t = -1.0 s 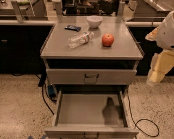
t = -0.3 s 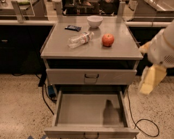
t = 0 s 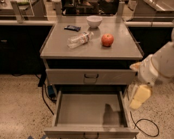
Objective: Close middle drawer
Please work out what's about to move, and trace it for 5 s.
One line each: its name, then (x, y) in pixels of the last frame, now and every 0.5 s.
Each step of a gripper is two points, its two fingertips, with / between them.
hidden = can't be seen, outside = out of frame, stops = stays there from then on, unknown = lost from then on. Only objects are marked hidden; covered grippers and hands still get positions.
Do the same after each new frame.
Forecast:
grey drawer with dark handle: (91, 113) (91, 113) (91, 113) (91, 113) (91, 113) (91, 113) (91, 113) (91, 113) (91, 113) (91, 112) (91, 109)
robot gripper with yellow fingers: (130, 67)/(132, 109) (127, 80)/(126, 120) (124, 92)/(123, 119) (121, 103)/(121, 112) (119, 110)/(120, 113) (119, 114)/(120, 117) (121, 118)/(122, 121) (116, 130)/(117, 133) (112, 138)/(113, 138) (109, 137)/(111, 138) (103, 132)/(104, 135)

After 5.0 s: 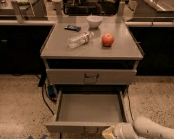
grey drawer with dark handle: (91, 109) (91, 109) (91, 108) (91, 103) (91, 100) (91, 98) (91, 95) (91, 93) (91, 91) (90, 89) (90, 88)
robot gripper with yellow fingers: (103, 132)/(104, 135) (102, 131)/(104, 134) (101, 128)/(103, 130) (102, 120)/(103, 122) (103, 116)/(104, 118) (104, 112)/(105, 115) (105, 108)/(106, 110) (106, 105)/(107, 107) (106, 102)/(107, 105) (105, 100)/(106, 102) (104, 98)/(105, 101)

